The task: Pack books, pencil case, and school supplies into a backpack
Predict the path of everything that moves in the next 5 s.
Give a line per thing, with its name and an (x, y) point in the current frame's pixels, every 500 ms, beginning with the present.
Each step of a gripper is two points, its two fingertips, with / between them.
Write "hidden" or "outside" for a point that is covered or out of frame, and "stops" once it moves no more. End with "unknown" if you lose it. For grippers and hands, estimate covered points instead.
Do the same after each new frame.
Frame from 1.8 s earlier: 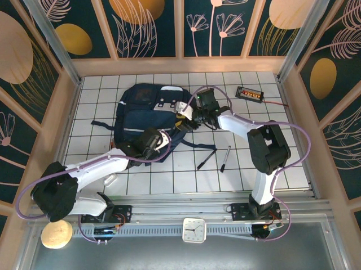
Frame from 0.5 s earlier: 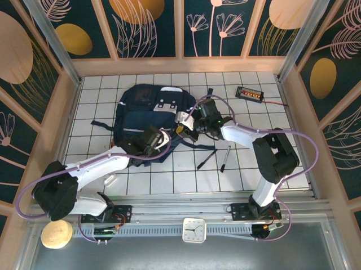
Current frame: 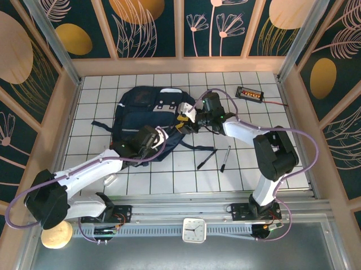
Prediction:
left gripper: (161, 143)/(157, 150) (163, 143)/(160, 148) (162, 134)/(158, 140) (160, 129)/(156, 137) (151, 122)/(149, 135) (143, 129)/(136, 152) (142, 130)/(134, 154) (142, 122)/(137, 146) (144, 127)/(140, 150) (144, 129)/(140, 144) (142, 127)/(139, 136)

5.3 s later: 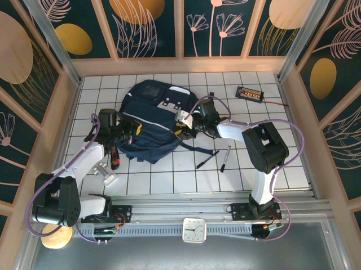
navy blue backpack: (156, 120) (156, 120) (156, 120) (159, 119) (161, 119) (167, 118) (170, 117) (171, 116) (173, 117) stops
left gripper: (141, 125)/(139, 131) (140, 125)/(138, 131) (139, 124)/(138, 130) (143, 121)/(141, 127) (140, 111)/(131, 128) (144, 115)/(131, 131) (149, 124)/(141, 133) (153, 125)/(147, 133) (153, 122)/(148, 130) (151, 117)/(144, 129) (149, 113)/(139, 130)
right gripper: (177, 124)/(175, 133) (174, 126)/(173, 133) (172, 128)/(170, 133) (165, 134)/(165, 139) (170, 131)/(171, 138) (187, 124)/(189, 132) (195, 123)/(197, 130) (187, 128)/(190, 134) (176, 135)/(178, 140) (166, 135)/(169, 141) (158, 134)/(159, 141)

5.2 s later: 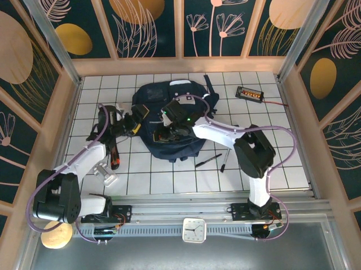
navy blue backpack: (174, 118) (174, 118) (175, 119) (176, 119) (176, 119) (176, 119) (177, 119) (177, 117) (176, 113) stops
left gripper: (148, 111)/(137, 130) (149, 117)/(139, 134) (149, 122)/(141, 136) (151, 125)/(146, 134) (149, 127)/(148, 135) (162, 129)/(160, 137) (186, 131)/(180, 139) (193, 133)/(186, 140) (190, 125)/(185, 131) (192, 120)/(185, 126) (198, 123)/(189, 130)
right gripper: (155, 133)/(156, 141) (156, 134)/(157, 140) (157, 134)/(158, 140) (154, 132)/(155, 139) (150, 129)/(152, 137) (171, 130)/(172, 138) (207, 135)/(208, 141) (216, 139)/(217, 145) stops

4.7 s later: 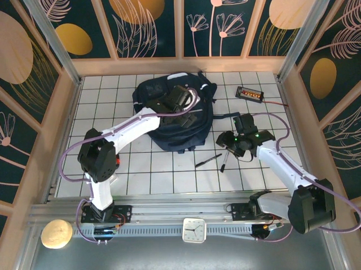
navy blue backpack: (175, 110) (175, 110) (176, 111) (176, 112) (177, 113) (177, 114) (178, 114) (181, 116) (179, 116) (178, 119) (178, 119)
white marker with black cap: (226, 159) (226, 159) (226, 159) (226, 159) (225, 151) (223, 137) (222, 123) (205, 107) (197, 103) (190, 110) (186, 110)
left gripper: (195, 119)/(187, 127) (199, 125)/(191, 132) (195, 117)/(188, 125) (192, 110)/(185, 118) (190, 106)/(184, 115) (191, 106)/(185, 114) (191, 105)/(186, 113) (193, 102)/(188, 110) (191, 100)/(187, 107) stops
right gripper: (218, 140)/(219, 145) (218, 140)/(219, 145) (221, 142)/(224, 146) (224, 145)/(229, 148) (226, 138)/(231, 141) (227, 124)/(231, 127) (228, 110)/(231, 114) (211, 96)/(214, 100) (197, 89)/(202, 96) (197, 95)/(203, 105) (213, 108)/(223, 121)

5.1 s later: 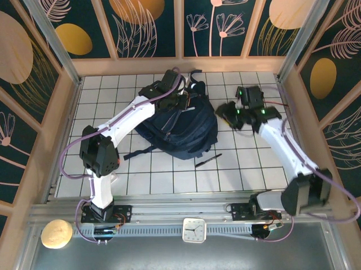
black pen: (208, 160) (208, 160) (208, 160) (210, 165) (213, 142) (215, 128) hidden hidden hidden hidden hidden
left gripper: (188, 101)/(186, 108) (188, 103)/(185, 111) (188, 105)/(184, 113) (187, 105)/(184, 113) (187, 104)/(184, 111) (189, 102)/(185, 110) (193, 101)/(191, 108) (198, 99)/(196, 107) (186, 102)/(186, 110) (165, 114)/(158, 127) (162, 120)/(151, 135)
right gripper: (217, 111)/(228, 124) (213, 157)/(227, 168) (208, 155)/(219, 165) (212, 159)/(217, 163) (215, 136)/(219, 141) (217, 119)/(221, 125) (216, 112)/(222, 119) (216, 104)/(222, 113) (214, 111)/(223, 123) (207, 123)/(219, 137) (204, 124)/(216, 136)

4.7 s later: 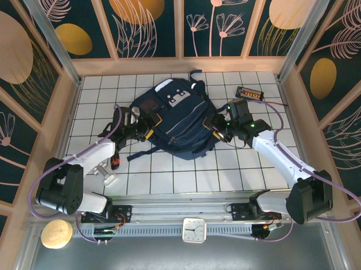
left gripper: (161, 120)/(149, 136) (164, 120)/(152, 135) (164, 119)/(156, 131) (164, 118)/(159, 127) (164, 118)/(161, 123) (164, 119)/(161, 124) (163, 119)/(161, 124) (163, 121)/(160, 125) (160, 120)/(156, 126) (155, 115)/(148, 126) (151, 107)/(139, 126)
right gripper: (204, 124)/(216, 137) (204, 124)/(216, 136) (193, 128)/(203, 137) (181, 132)/(189, 138) (171, 135)/(178, 139) (169, 134)/(175, 138) (170, 135)/(176, 138) (171, 138)/(177, 140) (177, 136)/(183, 138) (177, 134)/(183, 136) (165, 138)/(171, 140)

